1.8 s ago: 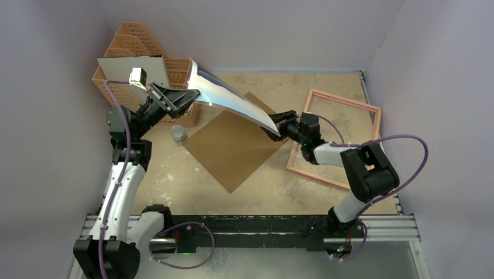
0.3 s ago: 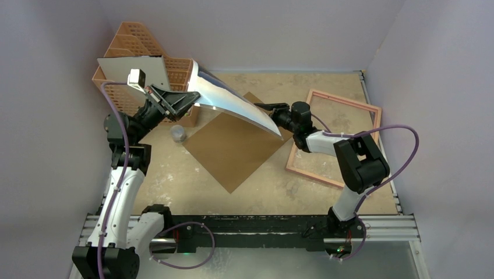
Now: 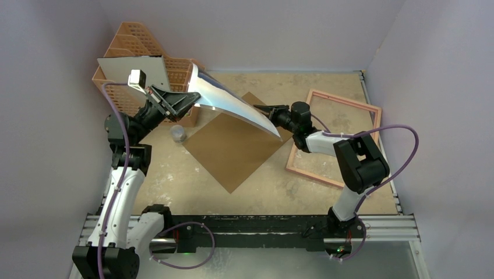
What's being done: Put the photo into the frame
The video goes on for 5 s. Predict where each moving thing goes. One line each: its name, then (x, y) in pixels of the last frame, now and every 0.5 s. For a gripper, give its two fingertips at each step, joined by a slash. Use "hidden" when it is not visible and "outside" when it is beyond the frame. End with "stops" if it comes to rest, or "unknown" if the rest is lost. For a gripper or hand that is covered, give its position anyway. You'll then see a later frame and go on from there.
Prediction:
landscape photo: (232, 101) (232, 106) (243, 138) (236, 142) (231, 145) (226, 146) stops
clear plastic sheet: (232, 103) (234, 107) (245, 140) (240, 143) (243, 137) (248, 128) (248, 113) (247, 100) (246, 93) (244, 99) (247, 102)
robot's left gripper: (199, 94)/(198, 93) (200, 106)/(200, 103) (186, 150)/(199, 138) (197, 159)/(209, 148) (198, 162)/(209, 151) (198, 151)/(210, 141) (198, 132)/(211, 121) (201, 110)/(213, 100) (205, 99)/(214, 92) (207, 101)/(212, 96) (208, 102)/(209, 101)
robot's right gripper: (254, 106)/(253, 111) (264, 108)/(264, 108) (274, 116)/(274, 116) (270, 118)/(271, 120) (271, 119)/(271, 119) (297, 90)/(297, 90) (314, 62)/(314, 62) (294, 62)/(294, 62) (280, 74)/(280, 74) (280, 72)/(280, 72) (291, 72)/(291, 72)

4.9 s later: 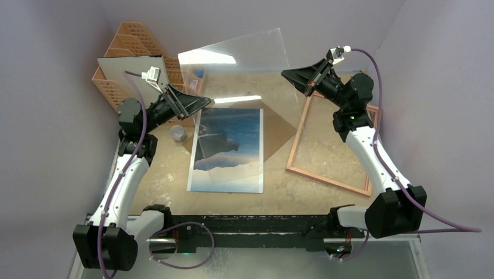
clear plastic sheet: (246, 102) (250, 105) (245, 110) (232, 116) (225, 121) (224, 121) (224, 121) (222, 117) (218, 111) (222, 109) (248, 115)
wooden picture frame: (333, 140) (333, 140) (333, 140) (333, 140) (333, 140) (334, 141) (334, 141) (327, 134) (303, 136) (297, 137) (297, 137)
robot's left gripper: (208, 101)/(209, 99) (208, 103)/(209, 102) (211, 102)/(211, 101) (211, 101)/(211, 101) (204, 102)/(204, 102) (202, 101)/(203, 100) (202, 104)/(203, 104) (200, 101)/(201, 101) (195, 93)/(196, 93) (200, 92)/(200, 92) (224, 87)/(224, 87)
robot's right gripper: (284, 71)/(284, 71) (292, 72)/(292, 72) (291, 75)/(291, 75) (290, 79)/(291, 86) (304, 99)/(313, 107) (294, 126)/(303, 130) (301, 130)/(301, 130) (296, 120)/(297, 121) (266, 133)/(267, 133) (264, 119)/(270, 121) (330, 113)/(339, 121)

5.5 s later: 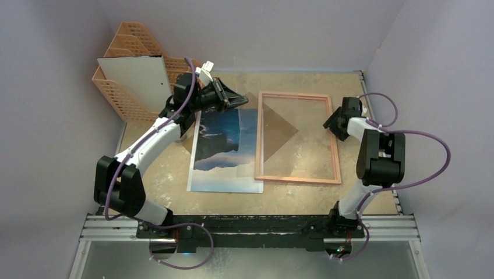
clear plastic sheet: (272, 119) (279, 124) (283, 129) (285, 133) stops
wooden picture frame: (297, 137) (283, 136) stops
robot's left gripper: (247, 100)/(247, 99) (252, 103)/(253, 102) (259, 105)/(260, 105) (265, 107)/(266, 107) (266, 111)/(267, 110) (266, 111)/(267, 111) (265, 115)/(265, 115) (262, 114)/(263, 114) (261, 115)/(261, 115) (262, 115)/(262, 115) (264, 112)/(265, 112)
robot's right gripper: (325, 128)/(334, 136) (315, 126)/(323, 134) (330, 116)/(338, 127) (332, 117)/(340, 128) (331, 122)/(338, 132) (330, 125)/(338, 135) (330, 125)/(338, 135) (329, 128)/(337, 138) (328, 130)/(336, 139) (328, 131)/(336, 140) (324, 138)/(332, 147)

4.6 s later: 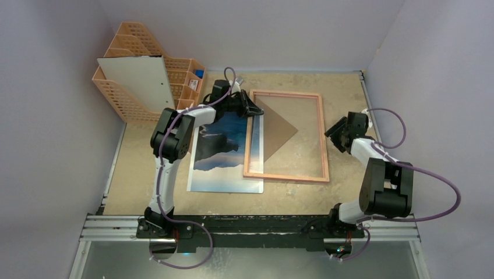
robot's right gripper: (326, 134)/(334, 143) (323, 137)/(331, 146) (324, 139)/(330, 146) (323, 138)/(330, 145) (321, 137)/(329, 144) (321, 137)/(329, 144) (320, 136)/(329, 144) (319, 134)/(330, 143) (316, 134)/(328, 143) (308, 133)/(320, 140) (308, 133)/(320, 140)

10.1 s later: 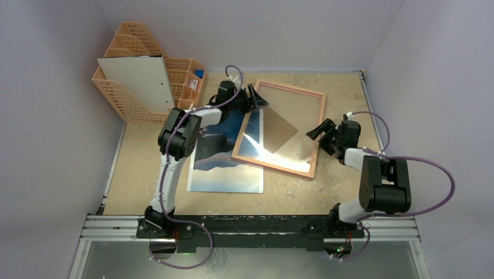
robot's left gripper: (259, 108)/(267, 104) (249, 107)/(262, 102) (243, 104)/(257, 100) (236, 110)/(249, 107) (244, 122)/(255, 118) (225, 121)/(240, 117) (194, 152)/(211, 146) (187, 172)/(203, 164) (187, 172)/(202, 164) (175, 150)/(191, 139) (167, 128)/(184, 115)
robot's right gripper: (307, 134)/(318, 144) (307, 134)/(318, 143) (307, 134)/(317, 143) (307, 133)/(317, 142) (310, 133)/(321, 143) (307, 117)/(318, 125) (278, 151)/(289, 155) (266, 176)/(276, 179) (258, 181)/(269, 183) (213, 188)/(225, 176) (218, 202)/(224, 188)

